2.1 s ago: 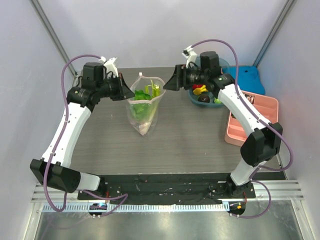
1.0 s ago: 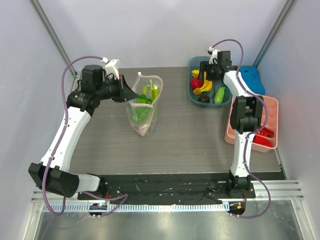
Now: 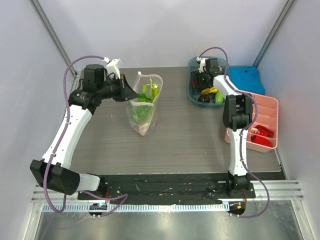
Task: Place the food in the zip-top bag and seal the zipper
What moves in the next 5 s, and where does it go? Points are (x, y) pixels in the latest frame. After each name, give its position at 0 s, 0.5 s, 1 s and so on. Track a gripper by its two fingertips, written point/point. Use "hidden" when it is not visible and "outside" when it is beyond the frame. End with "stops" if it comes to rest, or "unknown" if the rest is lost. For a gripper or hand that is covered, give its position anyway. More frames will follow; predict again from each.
red pomegranate: (197, 83) (197, 82) (198, 82) (197, 63) (156, 59) (148, 89) (151, 97) stops
dark purple mangosteen: (204, 98) (204, 98) (204, 98) (204, 98) (204, 98) hidden (204, 98) (204, 98) hidden hidden (151, 65)
robot's left gripper: (137, 95)/(137, 95) (138, 95)/(138, 95) (138, 95)/(138, 95) (139, 95)/(139, 95) (140, 94)/(140, 94) (139, 91)/(139, 91) stops
robot's right gripper: (193, 88)/(204, 85) (192, 85)/(204, 82) (191, 83)/(202, 81) (191, 67)/(202, 65) (155, 60)/(163, 55) (145, 94)/(153, 85) (188, 65)/(199, 63) (201, 95)/(211, 93) (199, 104)/(210, 103) (195, 85)/(204, 85) (148, 72)/(156, 65)

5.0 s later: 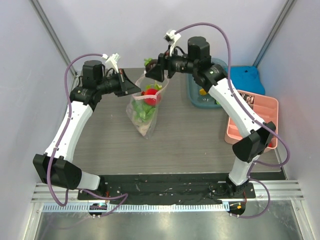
clear zip-top bag: (146, 104) (145, 104) (145, 104) (143, 106) (143, 106) (141, 101) (151, 115) (148, 124) (145, 125) stops
red pomegranate: (152, 97) (153, 98) (154, 98) (153, 99) (153, 101) (149, 100) (150, 114) (155, 109) (152, 113) (151, 113) (150, 120)
dark purple mangosteen: (151, 65) (147, 85) (147, 83) (148, 84) (147, 86) hidden hidden (137, 147) hidden hidden hidden
green lettuce: (142, 115) (143, 115) (143, 115) (140, 115) (140, 115) (139, 112) (154, 124) (152, 136) (144, 134) (144, 133) (145, 138)
celery stalk: (150, 104) (150, 105) (150, 105) (148, 106) (147, 106) (144, 100) (154, 112) (145, 124) (145, 120) (144, 119) (140, 123)
robot's left gripper: (140, 89)/(140, 89) (140, 89)/(140, 89) (140, 88)/(140, 88) (140, 88)/(140, 88) (139, 89)/(139, 89) (137, 86)/(137, 86) (143, 111)/(143, 111) (155, 103)/(155, 103) (137, 104)/(144, 105) (103, 94)/(116, 95) (112, 96)/(121, 105)
robot's right gripper: (147, 74)/(154, 67) (142, 94)/(149, 84) (150, 84)/(161, 74) (165, 78)/(174, 75) (164, 82)/(164, 82) (150, 78)/(150, 78) (143, 94)/(143, 94) (149, 91)/(149, 91) (151, 97)/(151, 97) (150, 96)/(150, 96) (148, 96)/(148, 96)

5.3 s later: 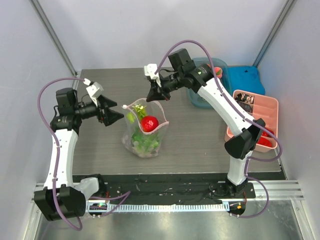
red pomegranate: (150, 124) (149, 125) (148, 125) (149, 125) (148, 124) (148, 125) (148, 127) (150, 125) (151, 118) (152, 116) (153, 114)
green lettuce: (145, 141) (145, 142) (145, 142) (144, 142) (143, 141) (143, 141) (143, 142) (145, 141) (143, 136) (144, 134) (146, 134)
robot's left gripper: (117, 104)/(124, 115) (125, 114)/(128, 121) (127, 116)/(127, 116) (126, 113)/(126, 113) (126, 113)/(126, 113) (124, 109)/(126, 112) (124, 105)/(128, 113) (129, 111)/(129, 111) (128, 106)/(128, 106) (126, 102)/(126, 102) (130, 100)/(130, 100)
robot's right gripper: (147, 100)/(147, 100) (144, 101)/(144, 101) (144, 107)/(142, 91) (127, 105)/(125, 89) (122, 110)/(122, 103) (124, 110)/(124, 110) (125, 111)/(125, 110) (125, 110)/(125, 109) (139, 105)/(139, 104) (169, 107)/(169, 106) (176, 116)/(178, 103)

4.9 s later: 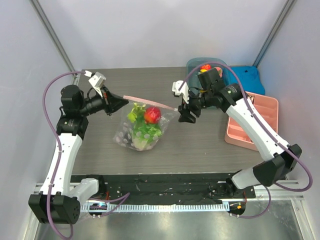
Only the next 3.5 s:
clear zip-top bag: (144, 123) (144, 124) (145, 121) (143, 105) (145, 90) (148, 107) (150, 121) (150, 121)
red pomegranate: (153, 115) (153, 112) (154, 115) (146, 104) (145, 92) (153, 114) (158, 130) (158, 130)
dark purple mangosteen: (126, 139) (131, 143) hidden hidden hidden hidden (143, 103) (143, 103)
green lettuce: (145, 134) (148, 134) (146, 132) (142, 116) (144, 94) (140, 104) (139, 120) (139, 120)
celery stalk: (136, 122) (139, 121) (140, 120) (144, 105) (153, 90) (153, 101) (153, 116) (153, 116)
robot's left gripper: (128, 101)/(128, 101) (133, 102)/(133, 102) (134, 99)/(134, 99) (109, 79)/(125, 80) (96, 82)/(115, 82) (96, 92)/(115, 93) (105, 103)/(122, 103) (107, 91)/(124, 89)
robot's right gripper: (179, 120)/(181, 109) (158, 108)/(159, 94) (151, 111)/(151, 111) (148, 91)/(148, 91) (143, 67)/(143, 67) (168, 120)/(168, 120) (165, 125)/(178, 130) (193, 69)/(207, 73)

